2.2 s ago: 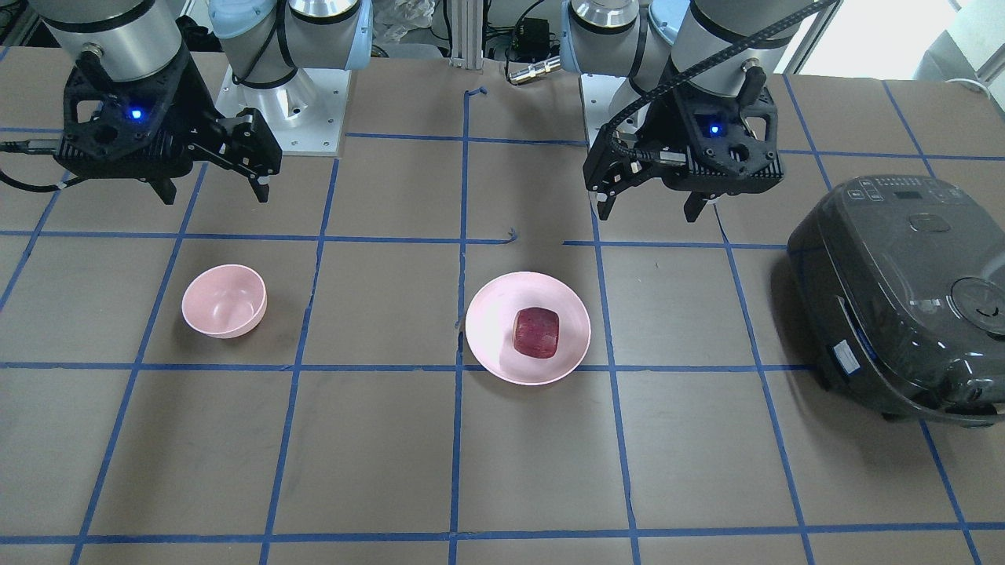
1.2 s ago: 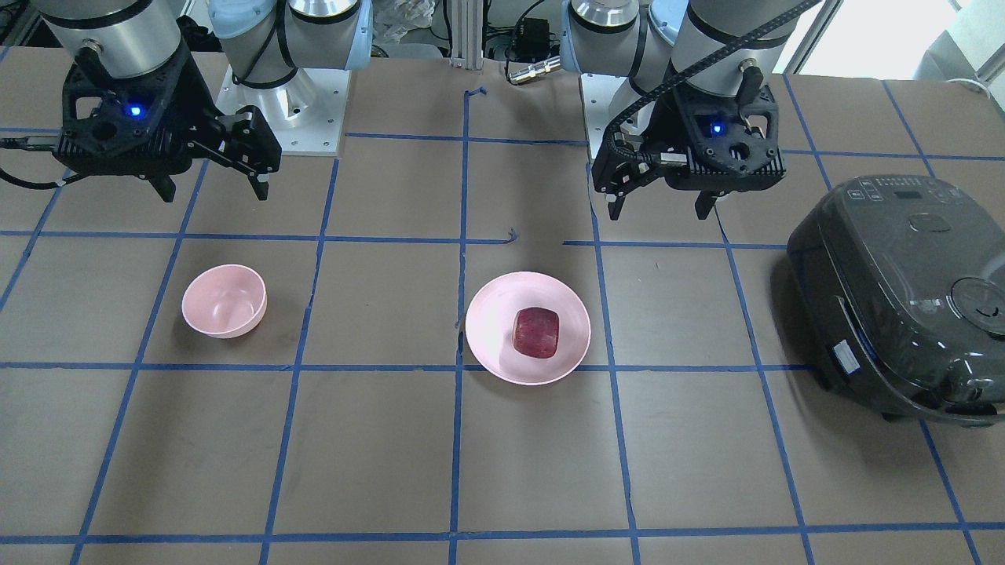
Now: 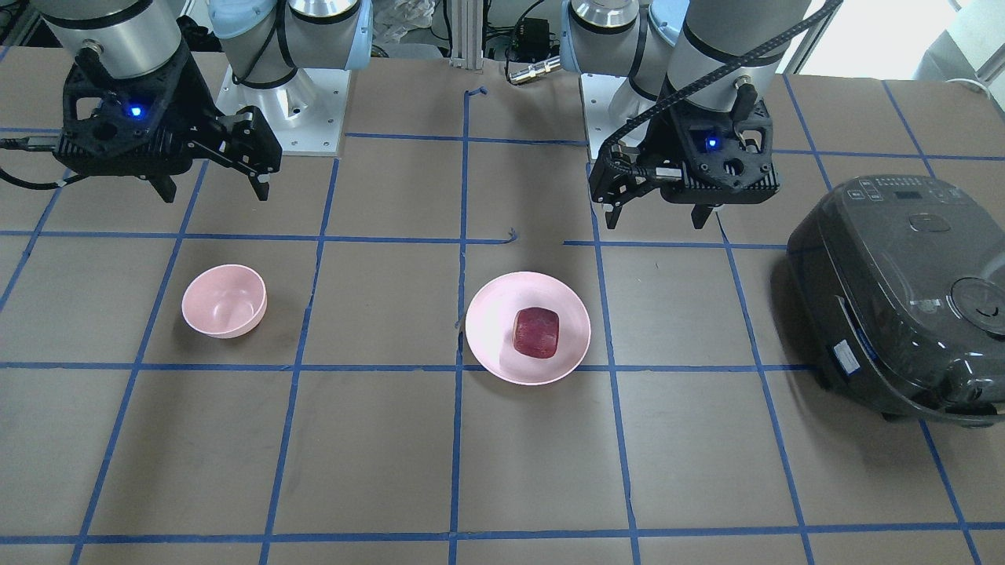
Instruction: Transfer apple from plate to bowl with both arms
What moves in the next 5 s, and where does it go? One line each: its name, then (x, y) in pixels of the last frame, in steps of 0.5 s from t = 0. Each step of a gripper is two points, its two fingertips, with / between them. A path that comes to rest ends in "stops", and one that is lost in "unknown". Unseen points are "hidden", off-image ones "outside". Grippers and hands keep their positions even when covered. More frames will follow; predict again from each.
small pink bowl: (225, 301) (225, 301) (225, 301) (223, 301) (219, 299) (232, 301) (289, 309) (323, 310) (341, 306) (360, 302) (367, 300)
robot's left gripper: (695, 224)/(616, 224) (685, 233)/(608, 234) (597, 297)/(531, 294) (565, 327)/(506, 323) (560, 352)/(503, 348) (555, 357)/(507, 353) (554, 361)/(511, 356) (556, 362)/(512, 357) (556, 363)/(510, 358) stops
robot's right gripper: (262, 192)/(175, 193) (263, 199)/(177, 200) (280, 256)/(207, 259) (284, 297)/(225, 300) (273, 306)/(244, 307) (246, 313)/(243, 313) (311, 318)/(308, 318) (378, 312)/(376, 312) (401, 305)/(396, 306) (407, 303)/(366, 311) (357, 281)/(286, 286)

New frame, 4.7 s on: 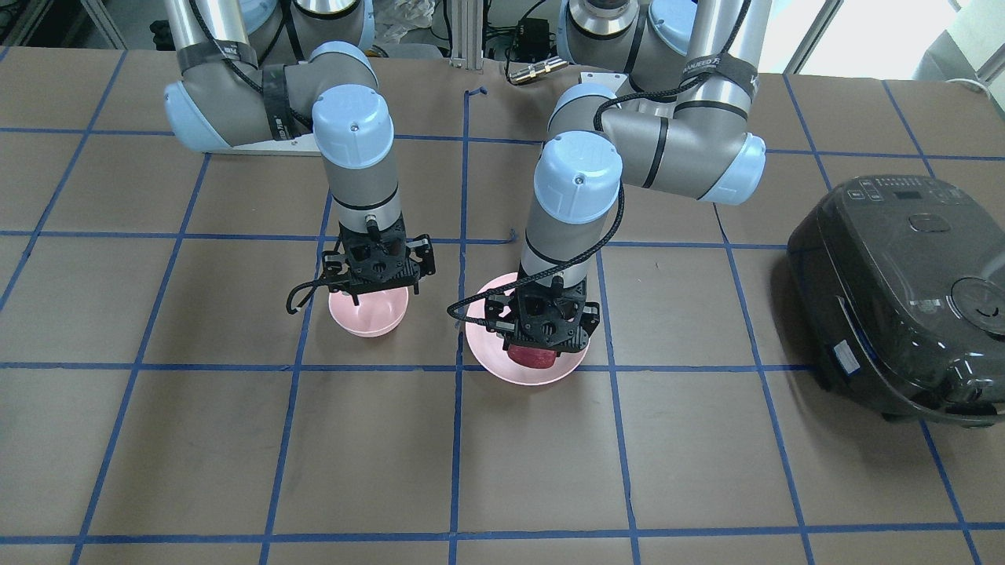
dark red apple: (532, 345) (514, 345) (485, 345) (433, 329) (397, 307) (385, 298) (378, 293) hidden hidden (360, 276) (361, 276)
robot's left gripper: (553, 363)/(507, 358) (545, 362)/(499, 357) (502, 362)/(455, 356) (436, 346)/(388, 340) (414, 321)/(368, 316) (397, 313)/(352, 309) (386, 313)/(342, 311) (395, 311)/(334, 307) (412, 315)/(349, 306) (469, 317)/(406, 301) (549, 303)/(483, 281)
robot's right gripper: (398, 295)/(336, 304) (318, 262)/(238, 263) (280, 207)/(191, 204) (279, 198)/(191, 194) (281, 185)/(196, 180) stops

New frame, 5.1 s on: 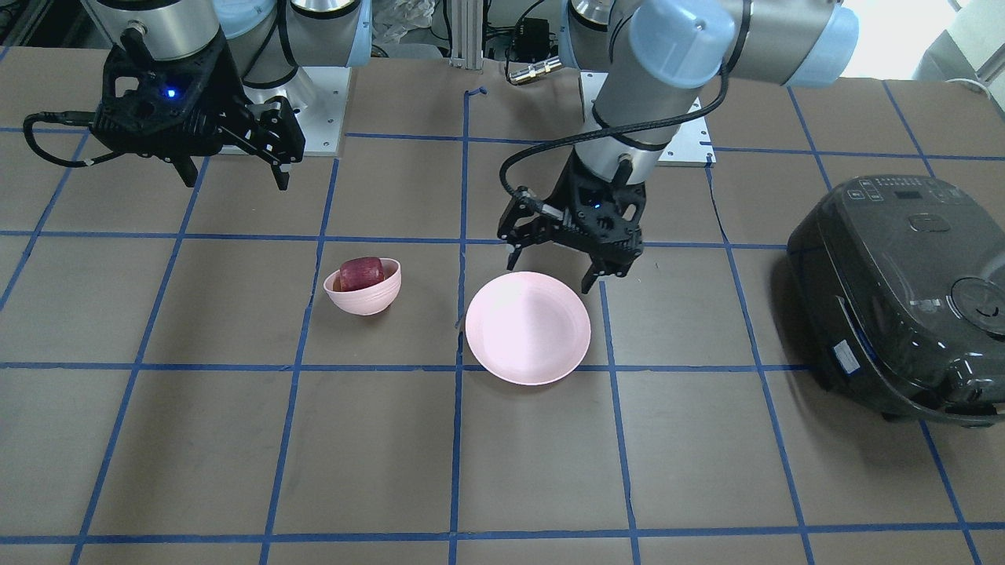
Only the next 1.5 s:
robot's left gripper: (582, 294)/(514, 273) (697, 255)/(620, 241) (714, 251)/(635, 240) (716, 250)/(637, 241)

